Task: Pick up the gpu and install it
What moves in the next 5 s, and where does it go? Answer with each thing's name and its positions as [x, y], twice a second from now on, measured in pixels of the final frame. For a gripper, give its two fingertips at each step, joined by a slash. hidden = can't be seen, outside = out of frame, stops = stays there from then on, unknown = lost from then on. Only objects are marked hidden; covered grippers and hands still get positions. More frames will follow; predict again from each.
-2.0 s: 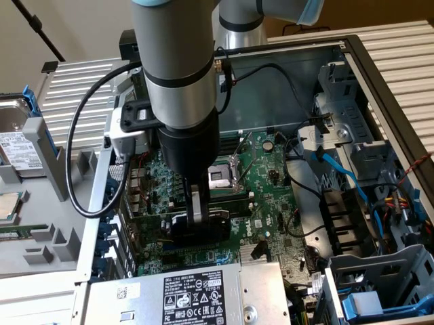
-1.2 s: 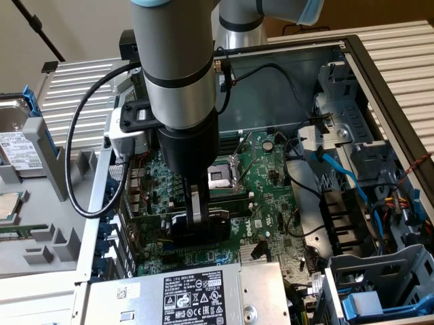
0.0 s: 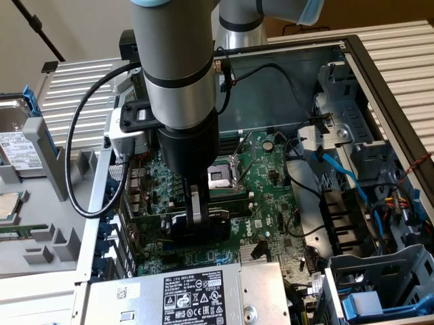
gripper: [199, 234]/[199, 225] [199, 234]/[199, 225] [199, 234]/[199, 225] [199, 235]/[199, 225] [199, 236]/[199, 225] [199, 238]/[198, 222] [199, 236]/[198, 216] [199, 232]/[197, 209] [199, 227]/[197, 204] [199, 222]/[198, 199] [199, 219]/[198, 196]

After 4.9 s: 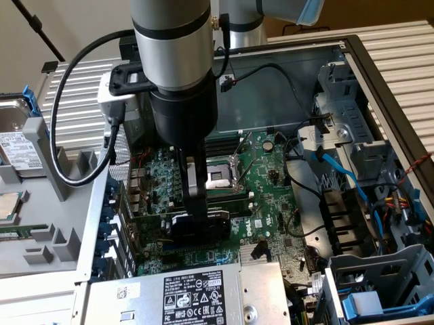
gripper: [199, 219]/[198, 196] [199, 219]/[198, 196] [199, 219]/[198, 196] [199, 216]/[198, 199] [199, 212]/[199, 204] [199, 210]/[199, 206] [199, 209]/[199, 207] [199, 209]/[198, 207] [198, 209]/[197, 207] [194, 210]/[193, 208] [189, 211]/[188, 208]

